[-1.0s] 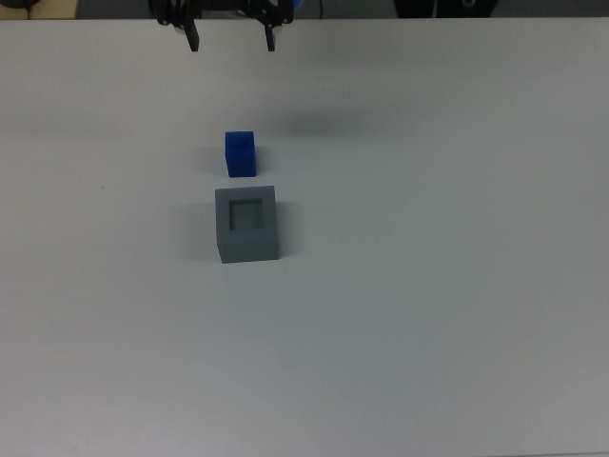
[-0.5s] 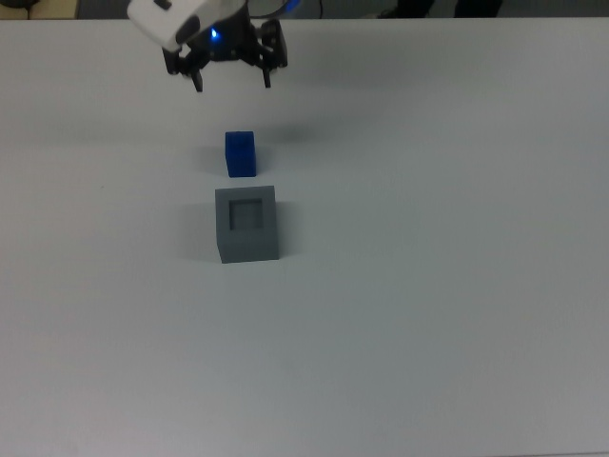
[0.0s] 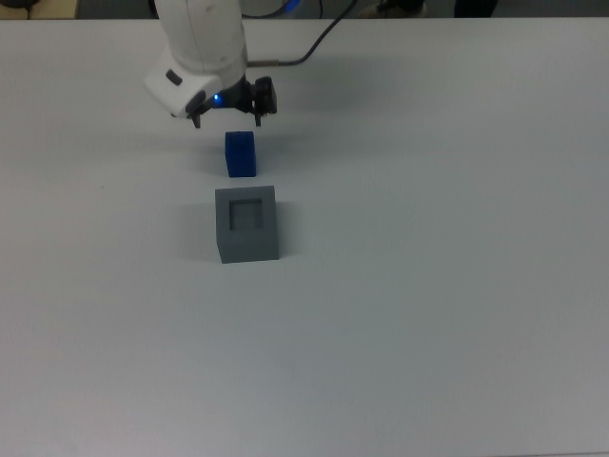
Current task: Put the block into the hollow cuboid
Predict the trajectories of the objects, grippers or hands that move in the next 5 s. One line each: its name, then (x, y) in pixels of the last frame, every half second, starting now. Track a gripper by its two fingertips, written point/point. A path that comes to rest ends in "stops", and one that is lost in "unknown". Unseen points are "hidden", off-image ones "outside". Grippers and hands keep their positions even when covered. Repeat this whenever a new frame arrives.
blue block: (241, 154) (232, 155) (234, 156) (226, 142) (242, 181) (241, 197) (242, 203) (245, 202) (248, 195) stops
gripper: (203, 124)/(258, 122) (208, 139)/(254, 141) (223, 147)/(251, 148) (212, 133)/(244, 132) (225, 169)/(258, 167) (224, 185)/(257, 183) (226, 190)/(258, 188) (230, 188)/(262, 188) (234, 183)/(266, 182) (234, 176)/(266, 176) (235, 176)/(267, 176)

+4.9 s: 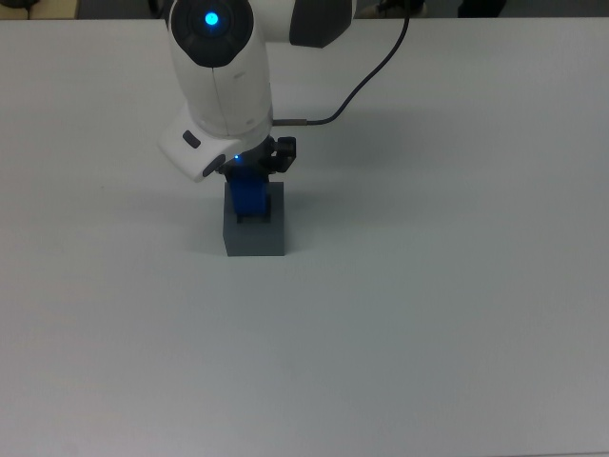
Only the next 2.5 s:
gripper: (235, 176)/(266, 176) (237, 188)/(269, 187) (238, 189)/(270, 188) (239, 184)/(271, 183) (222, 173)/(283, 172) (203, 71)/(275, 70)

